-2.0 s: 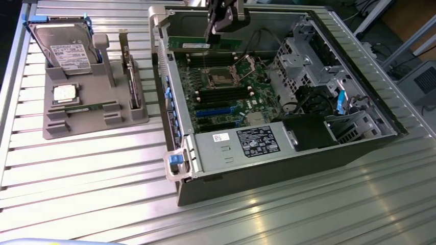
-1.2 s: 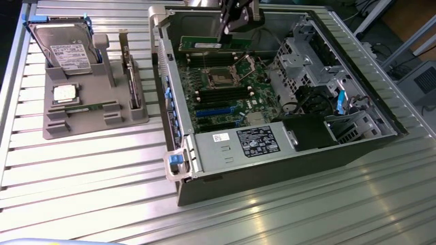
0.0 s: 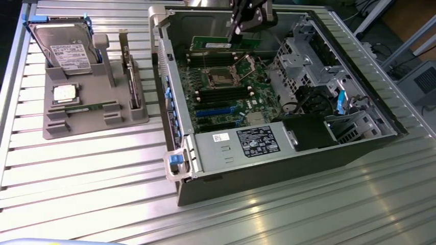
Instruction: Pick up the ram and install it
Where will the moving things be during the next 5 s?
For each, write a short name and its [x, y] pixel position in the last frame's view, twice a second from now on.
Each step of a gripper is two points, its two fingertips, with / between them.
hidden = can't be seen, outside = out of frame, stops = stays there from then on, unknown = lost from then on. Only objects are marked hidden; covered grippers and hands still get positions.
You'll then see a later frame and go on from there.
green RAM stick: [225, 44] [229, 44] [233, 44] [238, 44] [245, 44] [251, 44] [256, 43] [262, 43] [268, 43] [274, 43] [279, 43]
robot gripper: [234, 44]/[234, 42] [238, 44]/[238, 42] [242, 44]/[242, 42] [246, 44]/[246, 42] [252, 44]/[252, 42] [258, 44]/[258, 42] [265, 44]/[265, 41] [270, 44]/[270, 41] [276, 44]/[276, 41] [282, 44]/[282, 41] [287, 44]/[287, 41]

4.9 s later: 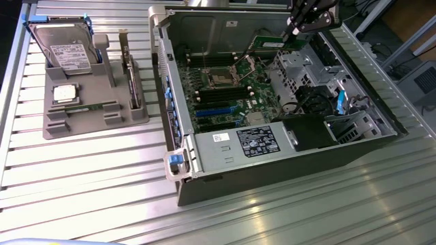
green RAM stick: [279, 43] [281, 43] [285, 44] [287, 44] [286, 44] [283, 46] [278, 49] [275, 50] [273, 52] [270, 53] [269, 55]
robot gripper: [287, 44]/[287, 41] [289, 44]/[289, 41] [293, 45]/[293, 42] [294, 45]/[294, 42] [294, 45]/[294, 42] [290, 47]/[290, 44] [285, 50]/[285, 47] [283, 51]/[283, 48] [280, 52]/[280, 49] [277, 53]/[277, 50] [276, 55]/[276, 52]

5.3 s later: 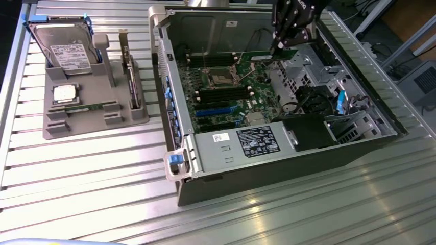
green RAM stick: [268, 56] [267, 57] [266, 59] [265, 60] [264, 61] [263, 62] [263, 64] [262, 65] [262, 66] stops
robot gripper: [275, 56]/[275, 53] [274, 57]/[274, 55] [273, 59]/[273, 56] [272, 60]/[272, 58] [271, 61]/[271, 59] [270, 62]/[270, 60] [269, 64]/[269, 61] [269, 65]/[269, 62] [268, 66]/[268, 63] stops

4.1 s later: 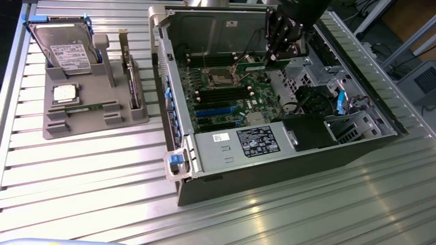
green RAM stick: [262, 66] [261, 67] [261, 68] [260, 70] [260, 71] [259, 72] [258, 72] [258, 74] [257, 75] stops
robot gripper: [268, 66]/[268, 63] [267, 67]/[267, 64] [267, 68]/[267, 66] [266, 70]/[266, 67] [266, 71]/[266, 68] [265, 72]/[265, 69] [265, 72]/[265, 70] [264, 74]/[264, 71] [263, 75]/[263, 72] stops

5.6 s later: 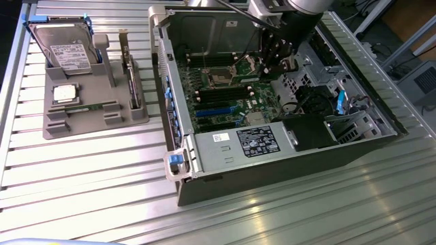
green RAM stick: [255, 78] [255, 79] [254, 80] [253, 81] [252, 82] [250, 83] [247, 84] [244, 85] [241, 86] [239, 87] [236, 87]
robot gripper: [262, 78]/[262, 75] [261, 79]/[261, 76] [260, 80]/[260, 77] [259, 81]/[259, 78] [258, 82]/[258, 79] [256, 83]/[256, 80] [253, 84]/[253, 81] [250, 85]/[250, 82] [248, 86]/[248, 83] [246, 87]/[246, 84] [243, 87]/[243, 85]

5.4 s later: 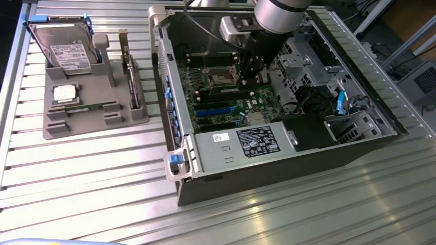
green RAM stick: [234, 88] [232, 87] [229, 87] [228, 87] [227, 88] [226, 89] [225, 90] stops
robot gripper: [241, 88]/[241, 85] [238, 87]/[238, 84] [236, 87]/[236, 84] [235, 87]/[235, 84] [234, 88]/[234, 85] [233, 89]/[233, 86] [232, 90]/[232, 88] stops

